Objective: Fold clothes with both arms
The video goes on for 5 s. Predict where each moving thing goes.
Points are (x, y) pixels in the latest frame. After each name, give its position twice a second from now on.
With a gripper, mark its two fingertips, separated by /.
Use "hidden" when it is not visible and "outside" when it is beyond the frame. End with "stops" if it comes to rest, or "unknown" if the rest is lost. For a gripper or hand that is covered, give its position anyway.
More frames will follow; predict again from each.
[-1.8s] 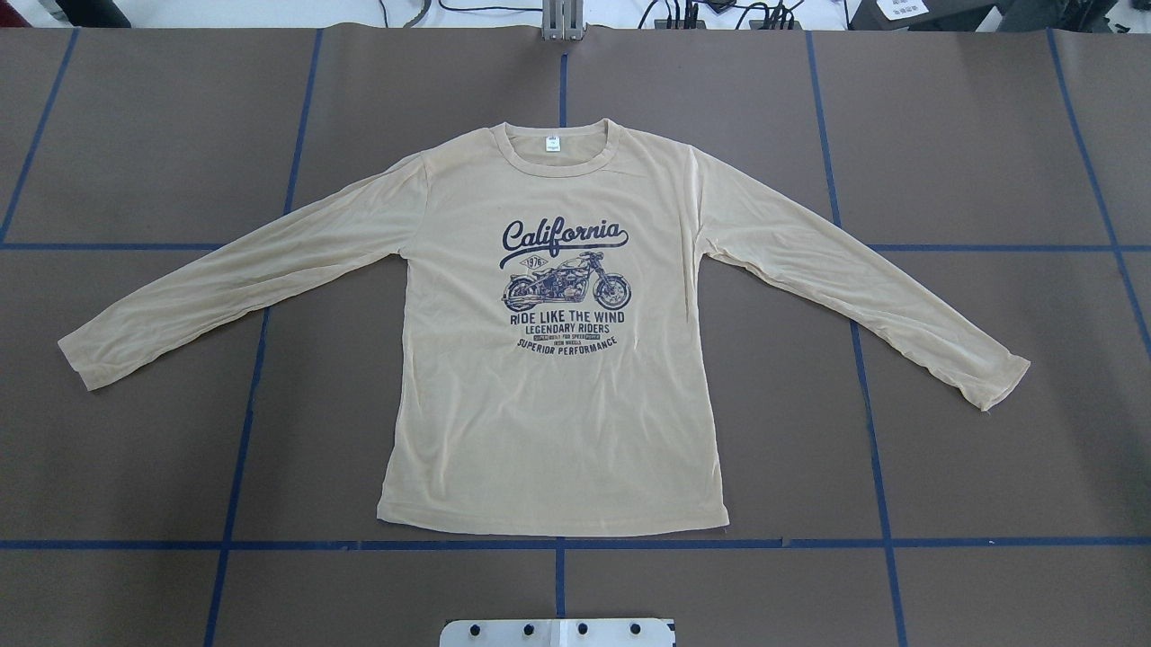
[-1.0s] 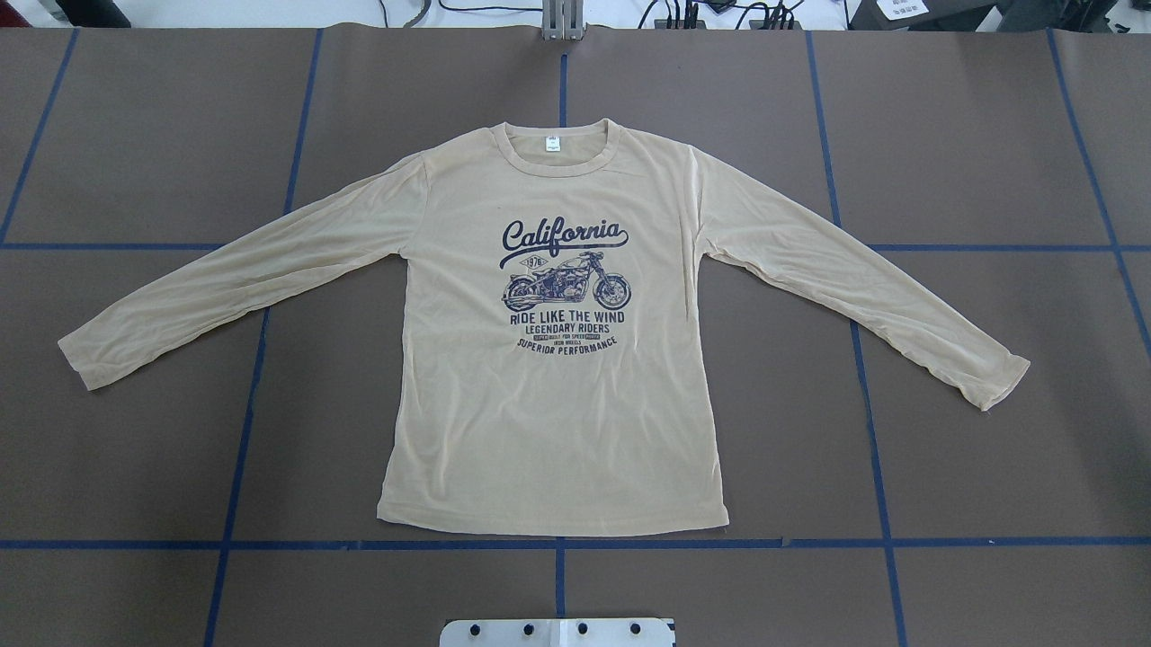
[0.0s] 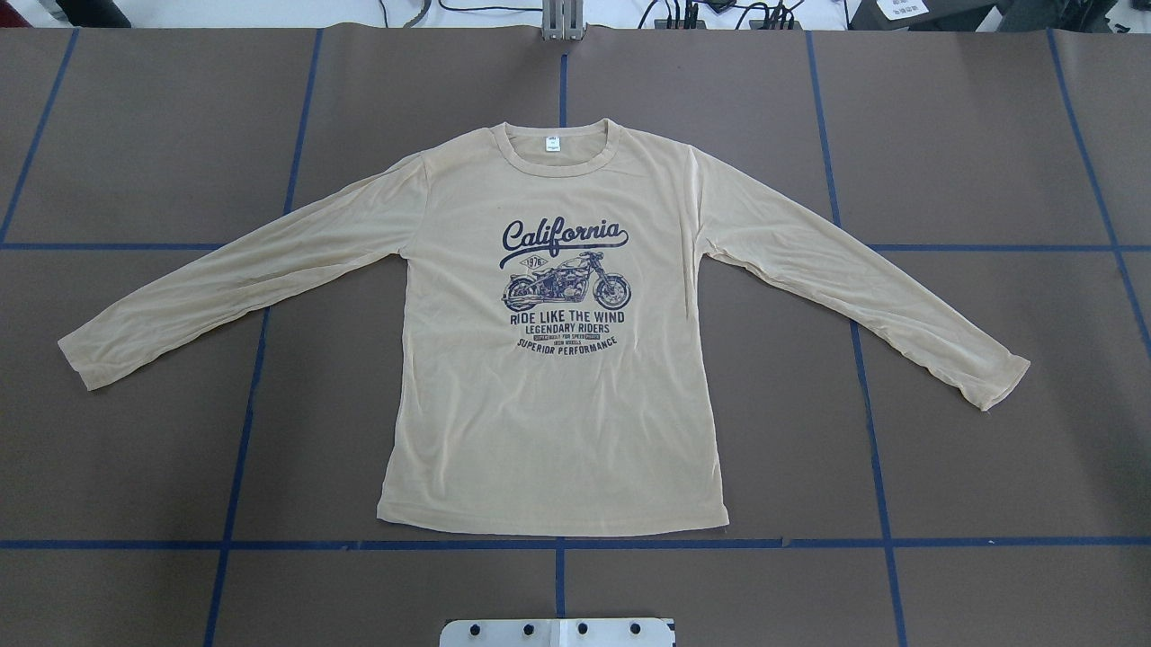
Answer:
beige long-sleeve shirt: (550, 323) (550, 323) (550, 323) (550, 323) (550, 323) (550, 323) (550, 323) (548, 323) (544, 322) (530, 320) (525, 321)
robot's right gripper: outside outside (1070, 316)/(1136, 322) (1028, 335)/(1092, 343) (1008, 344)/(1071, 353) (997, 352)/(1055, 360) (1007, 360)/(1031, 364) (1000, 348)/(1000, 348) (891, 265)/(892, 265) (766, 211)/(767, 211) (677, 159)/(678, 160)

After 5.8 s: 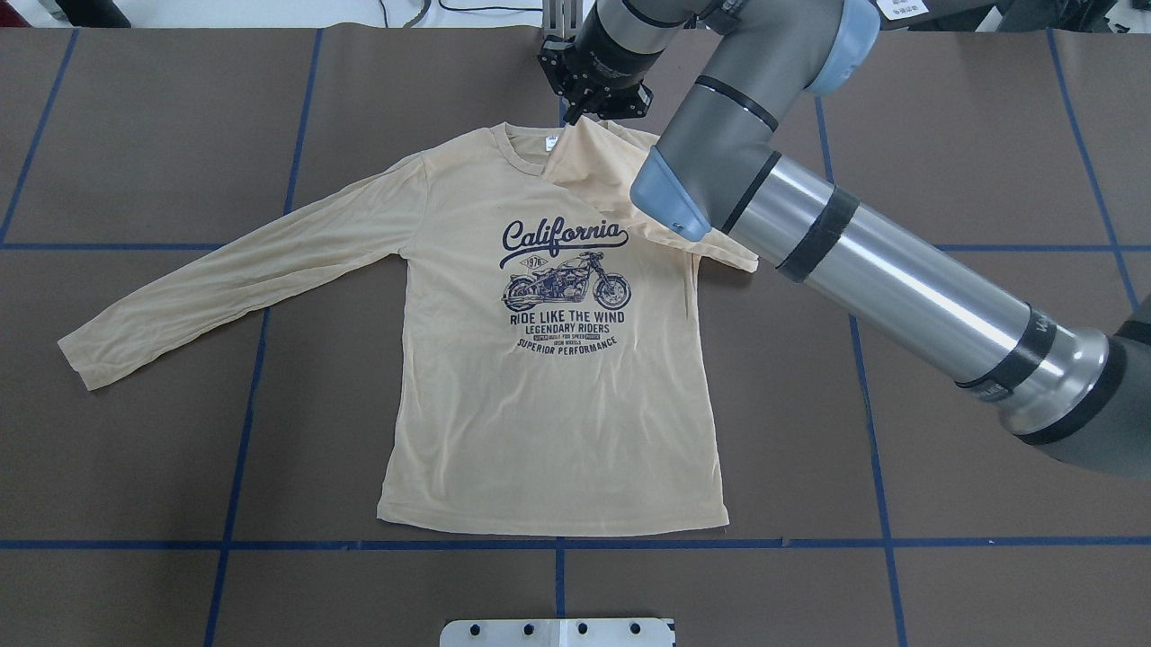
robot's left gripper: outside outside outside outside outside outside outside outside (5, 295)/(50, 304) (30, 330)/(65, 336) (49, 336)/(76, 341)
robot's right gripper: (558, 116)/(558, 117) (486, 121)/(487, 121) (445, 132)/(446, 133) (420, 159)/(420, 159) (425, 157)/(428, 159) (378, 136)/(417, 152) (400, 131)/(469, 166) (573, 179)/(633, 213) (683, 192)/(739, 227) (762, 201)/(820, 233) (804, 216)/(863, 246)

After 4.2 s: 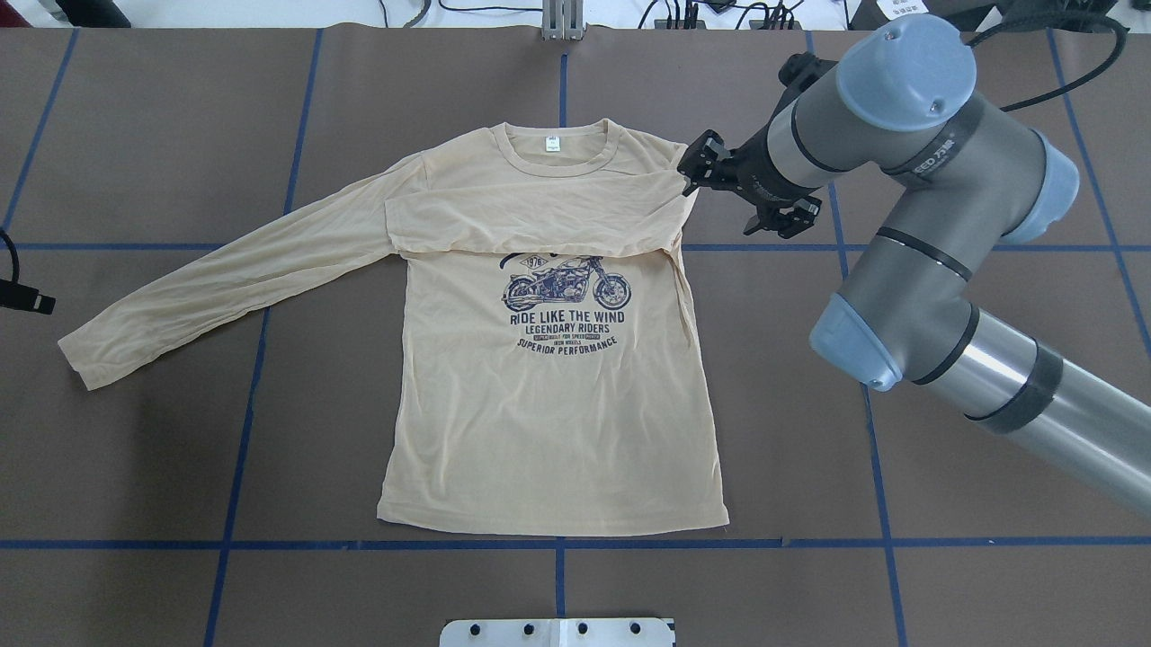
beige long-sleeve shirt: (507, 323) (507, 323) (507, 323) (507, 323) (507, 323) (509, 323) (516, 323) (533, 323) (540, 324) (545, 325) (550, 327)
robot's left gripper: (20, 315)/(61, 322) (37, 332)/(69, 338) (54, 339)/(81, 345) (61, 342)/(83, 346) (63, 342)/(83, 346) (82, 336)/(82, 336) (166, 263)/(166, 263) (340, 189)/(341, 189) (452, 145)/(452, 145) (558, 121)/(559, 121) (610, 128)/(610, 128)
robot's right gripper: (715, 192)/(771, 228) (788, 208)/(847, 238) (806, 218)/(865, 247) (806, 218)/(865, 247) (804, 217)/(864, 246) (809, 214)/(868, 244) (842, 212)/(902, 242) (889, 220)/(952, 246) (912, 220)/(976, 245) (930, 218)/(995, 242) (968, 213)/(1042, 235)

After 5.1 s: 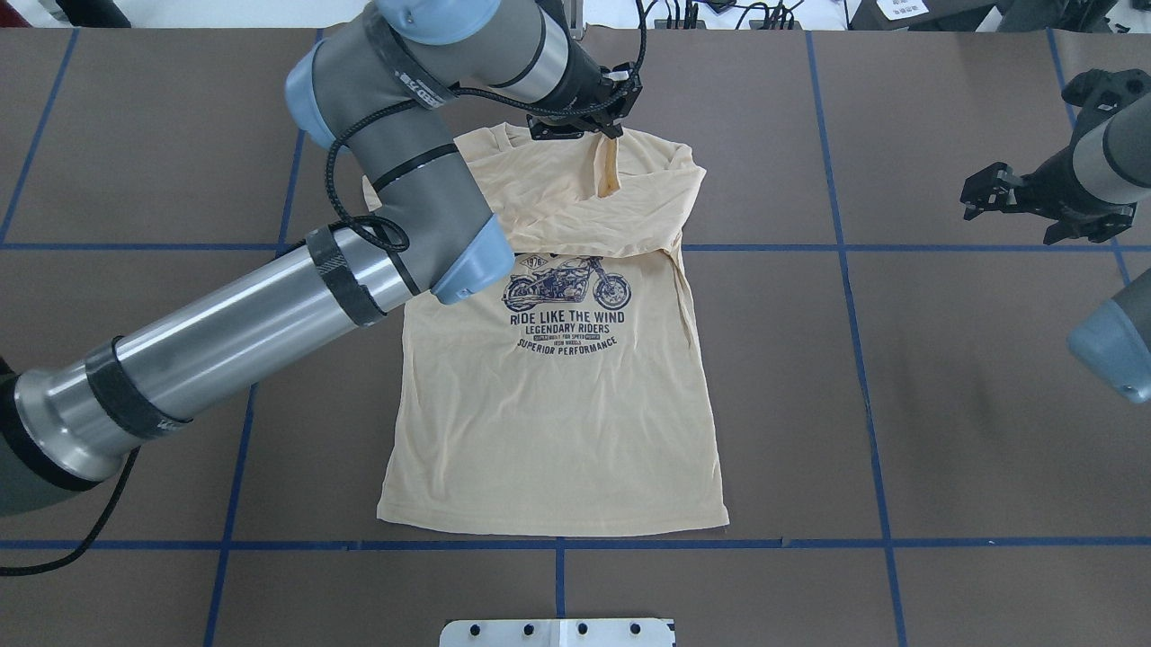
robot's left gripper: (616, 130)/(617, 130) (678, 147)/(680, 146) (652, 150)/(704, 127) (547, 193)/(612, 164) (458, 228)/(522, 202) (450, 231)/(514, 205) (444, 234)/(508, 209) (445, 238)/(508, 213) (445, 239)/(508, 214) (440, 242)/(503, 217) (381, 316)/(441, 289)
robot's right gripper: (970, 214)/(1044, 235) (973, 215)/(1048, 236) (970, 214)/(1044, 237) (883, 258)/(950, 293) (777, 378)/(838, 421) (711, 461)/(766, 511) (690, 486)/(742, 535) (696, 492)/(744, 536) (702, 500)/(733, 529) (716, 511)/(717, 512) (727, 513)/(728, 514)

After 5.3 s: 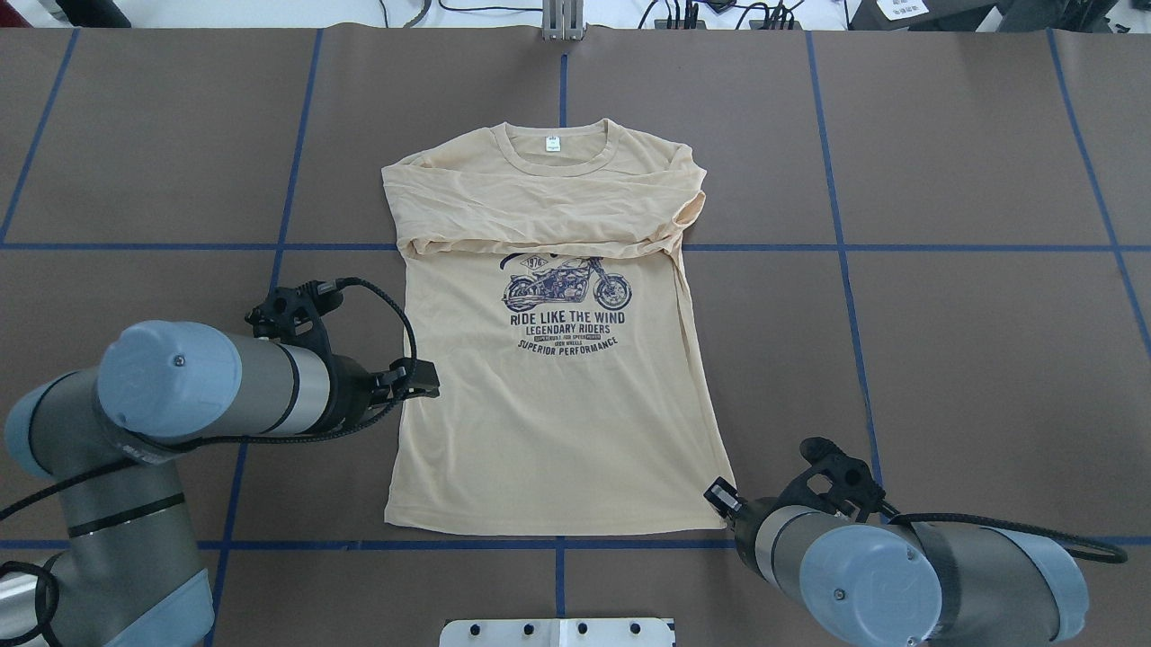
beige long-sleeve shirt: (554, 331) (554, 331) (554, 331) (554, 331) (554, 331) (554, 331) (554, 331) (556, 336) (560, 358) (560, 344) (559, 305)
robot's left gripper: (375, 407)/(435, 382) (366, 461)/(431, 438) (370, 517)/(427, 496) (380, 530)/(425, 514) (379, 521)/(421, 505) (381, 517)/(415, 504) (399, 510)/(400, 510) (393, 509)/(394, 509) (375, 527)/(376, 527) (380, 519)/(381, 519) (390, 378)/(391, 378)
robot's right gripper: (731, 514)/(732, 515) (731, 514)/(732, 515) (728, 514)/(729, 515) (729, 514)/(729, 515) (729, 515)/(730, 516) (729, 515)/(730, 516) (729, 515)/(730, 516) (731, 517)/(732, 518) (748, 546)/(749, 547) (760, 519)/(761, 520) (742, 395)/(743, 396)

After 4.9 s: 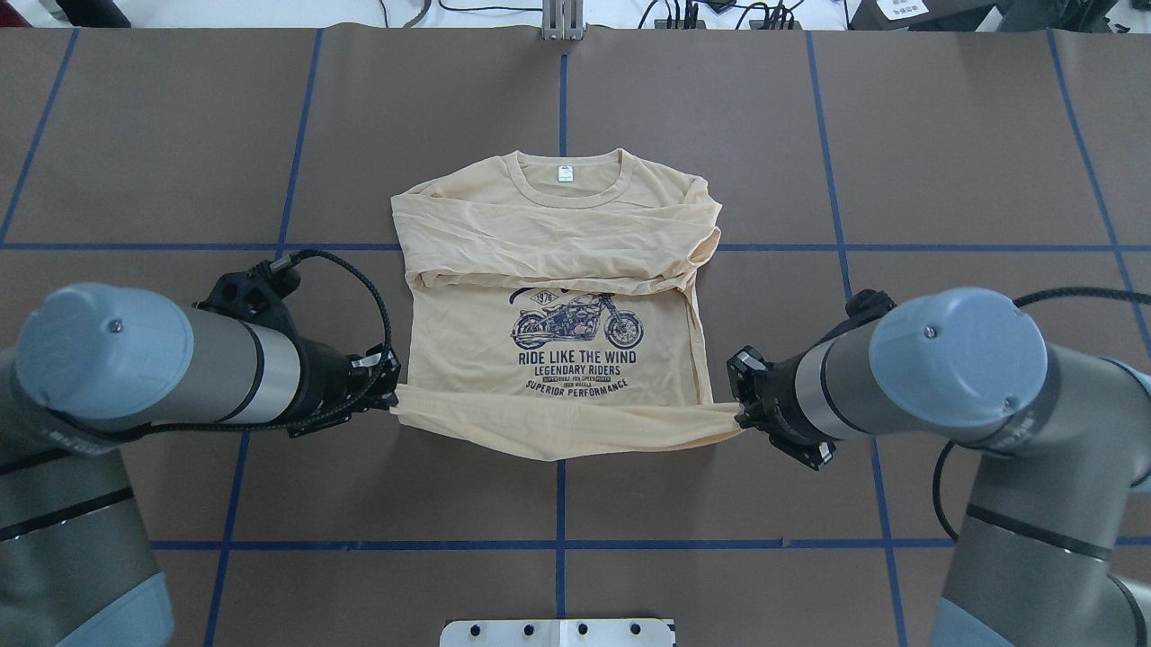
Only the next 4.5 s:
beige long-sleeve shirt: (559, 307) (558, 290) (557, 274) (556, 257) stops
robot's left gripper: (390, 401)/(390, 400) (377, 307)/(378, 306) (382, 255)/(383, 254) (373, 230)/(374, 229) (387, 204)/(388, 204) (402, 179)/(403, 178) (403, 171)/(404, 170) (399, 171)/(401, 169) (393, 166)/(399, 161) (391, 149)/(398, 144)
robot's right gripper: (745, 418)/(746, 419) (749, 304)/(749, 305) (741, 225)/(742, 226) (733, 170)/(734, 171) (729, 167)/(730, 168) (725, 174)/(726, 175) (716, 178)/(717, 179) (715, 177)/(717, 179) (692, 148)/(715, 169) (687, 162)/(727, 201)

